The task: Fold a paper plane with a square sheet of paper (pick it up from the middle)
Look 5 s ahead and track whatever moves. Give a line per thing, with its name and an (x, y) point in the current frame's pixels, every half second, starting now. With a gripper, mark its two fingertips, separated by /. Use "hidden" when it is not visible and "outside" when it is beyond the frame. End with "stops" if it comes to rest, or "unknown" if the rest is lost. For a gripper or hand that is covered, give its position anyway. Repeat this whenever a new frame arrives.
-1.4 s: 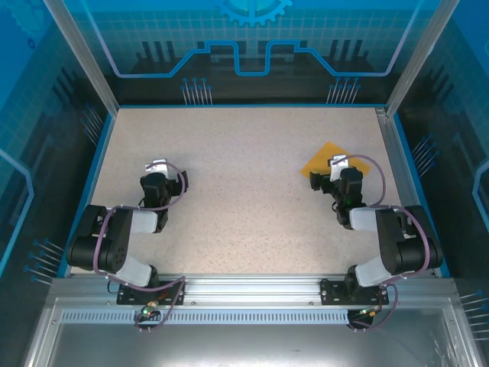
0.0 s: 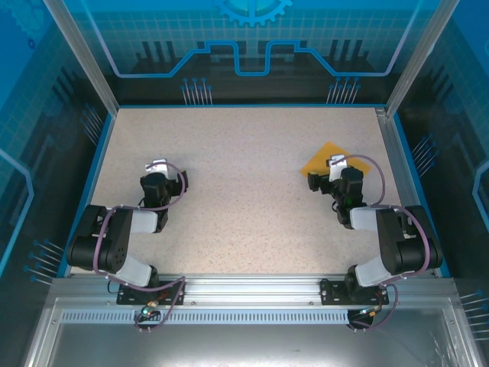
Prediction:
orange square paper: (335, 171) (335, 171) (335, 171) (335, 171) (335, 171) (330, 173) (300, 184) (270, 196) stops
robot's left gripper: (153, 175)/(179, 172) (154, 175)/(179, 172) (142, 168)/(168, 162) (150, 179)/(173, 167) (190, 181)/(209, 172) (216, 185)/(236, 180) (213, 184)/(234, 179) (202, 190)/(224, 186) (203, 194)/(223, 188) stops
robot's right gripper: (313, 172)/(338, 168) (313, 172)/(338, 167) (321, 152)/(348, 152) (311, 167)/(334, 175) (303, 164)/(322, 174) (297, 159)/(316, 169) (274, 180)/(292, 183) (243, 213)/(261, 208) (271, 197)/(290, 198) (268, 202)/(288, 204) (260, 196)/(285, 194)

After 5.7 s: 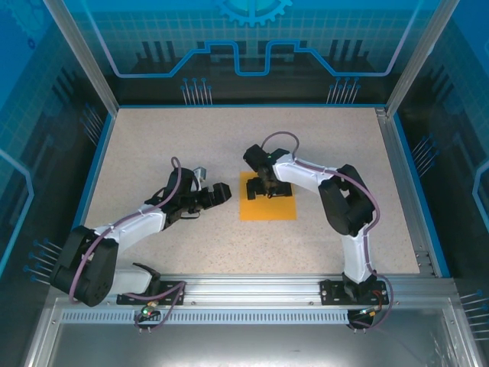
orange square paper: (267, 196) (267, 196) (267, 196) (267, 196) (267, 196) (267, 196) (260, 195) (248, 193) (252, 197) (257, 197) (259, 198)
robot's left gripper: (211, 200)/(230, 193) (213, 199)/(232, 192) (213, 199)/(232, 192) (213, 199)/(232, 192) (213, 199)/(232, 192) (213, 199)/(232, 192) (213, 198)/(229, 188) (220, 201)/(233, 188) (224, 201)/(238, 190) (229, 201)/(243, 191) (239, 201)/(249, 195)
robot's right gripper: (256, 196)/(281, 194) (254, 196)/(279, 195) (254, 197)/(278, 196) (254, 197)/(278, 196) (255, 196)/(278, 195) (259, 196)/(273, 195) (255, 191)/(262, 192) (248, 193)/(255, 196) (253, 196)/(266, 201) (260, 196)/(275, 200) (262, 196)/(276, 202)

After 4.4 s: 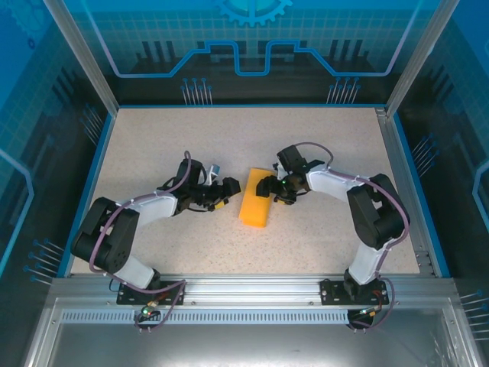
robot's left gripper: (228, 201)/(242, 191) (237, 201)/(247, 194) (246, 203)/(254, 198) (249, 204)/(254, 201) (251, 202)/(253, 201) (251, 200)/(254, 199) (251, 199)/(252, 198) (247, 199)/(253, 196) (237, 196)/(246, 192) (237, 197)/(246, 193) (244, 197)/(251, 193)
robot's right gripper: (259, 195)/(275, 200) (261, 196)/(275, 201) (264, 197)/(278, 204) (264, 197)/(277, 204) (268, 203)/(280, 209) (268, 205)/(279, 211) (267, 199)/(277, 205) (267, 201)/(275, 205) stops

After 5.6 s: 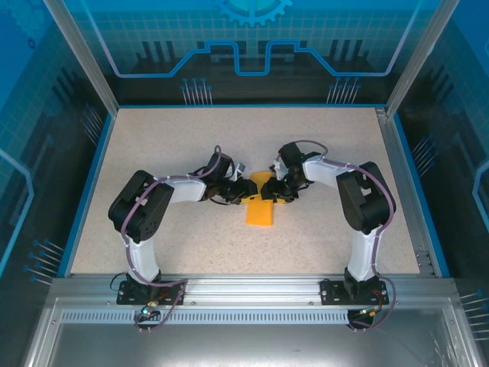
robot's left gripper: (253, 198)/(259, 194) (251, 202)/(255, 199) (251, 202)/(255, 199) (246, 199)/(254, 194) (235, 191)/(244, 186) (234, 191)/(244, 186) (238, 194)/(243, 192) (248, 195)/(248, 194) (252, 196)/(253, 195) (252, 203)/(252, 202) (252, 204)/(252, 203)

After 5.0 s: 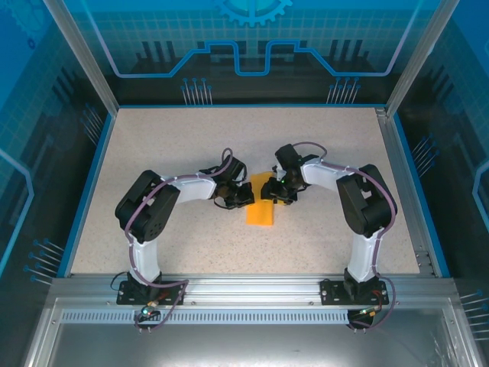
robot's right gripper: (265, 200)/(275, 203) (272, 189)/(277, 191) (264, 200)/(265, 201) (272, 207)/(273, 208) (272, 206)/(273, 206) (270, 211)/(271, 212) (267, 211)/(269, 212) (269, 217)/(270, 218) (269, 221)/(270, 222) stops

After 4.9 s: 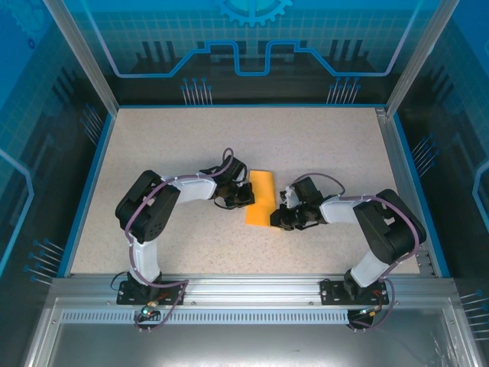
robot's right gripper: (269, 224)/(271, 225) (271, 216)/(272, 217) (270, 201)/(272, 202) (270, 201)/(272, 202) (271, 192)/(272, 193) (271, 194)/(273, 195) (271, 183)/(273, 185) (271, 185)/(273, 186) (271, 178)/(273, 180) stops

